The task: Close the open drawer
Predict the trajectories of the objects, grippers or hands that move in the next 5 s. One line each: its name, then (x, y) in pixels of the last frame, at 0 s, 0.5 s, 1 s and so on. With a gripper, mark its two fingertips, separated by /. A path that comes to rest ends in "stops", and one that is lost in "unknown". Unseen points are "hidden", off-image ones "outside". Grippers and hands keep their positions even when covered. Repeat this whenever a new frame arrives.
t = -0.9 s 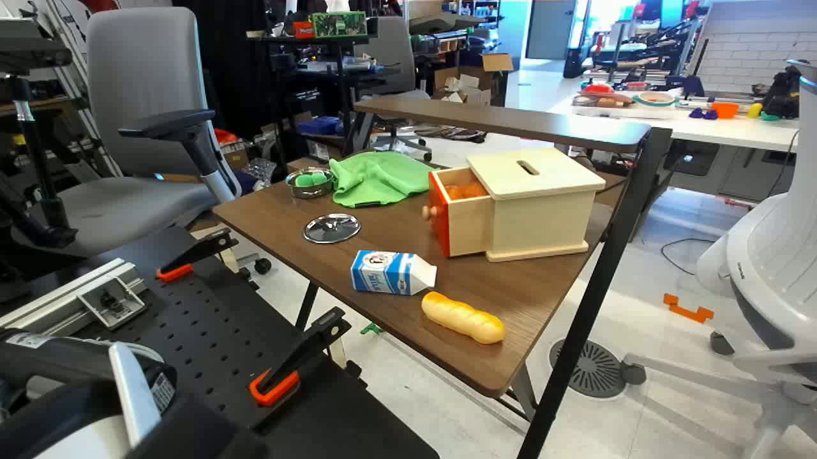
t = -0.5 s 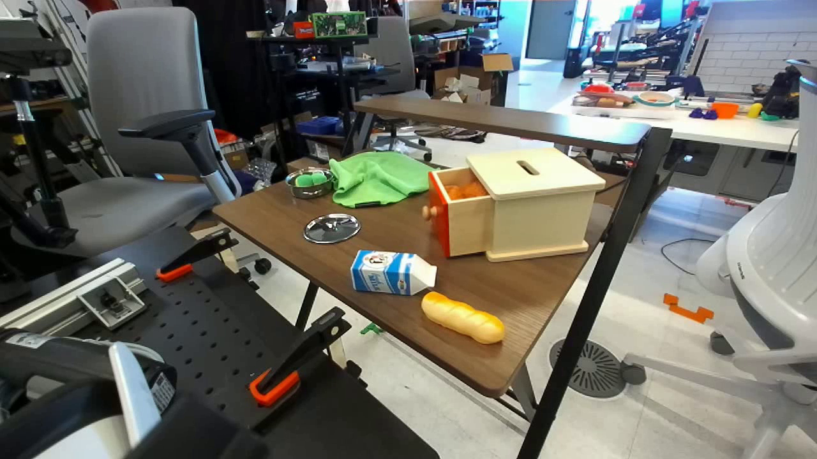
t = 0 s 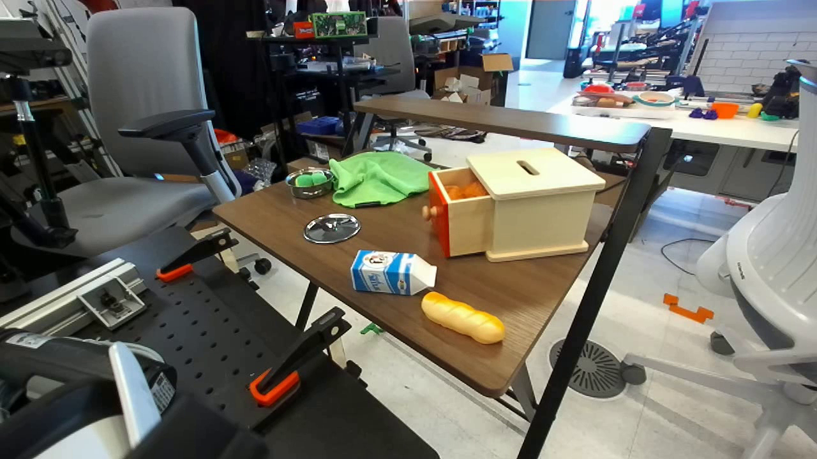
wooden drawer with red front: (471, 209) (471, 209) (471, 209) (471, 209) (471, 209) (471, 209) (471, 209) (484, 208) (501, 206) (512, 204) (512, 204)
gripper: outside outside (300, 90)/(272, 90) (341, 192)/(327, 178) (375, 202)/(365, 182) (389, 215)/(381, 189) (416, 212)/(405, 187) (444, 219)/(431, 194) (477, 220)/(461, 196) (480, 219)/(463, 195) (474, 195)/(452, 173)

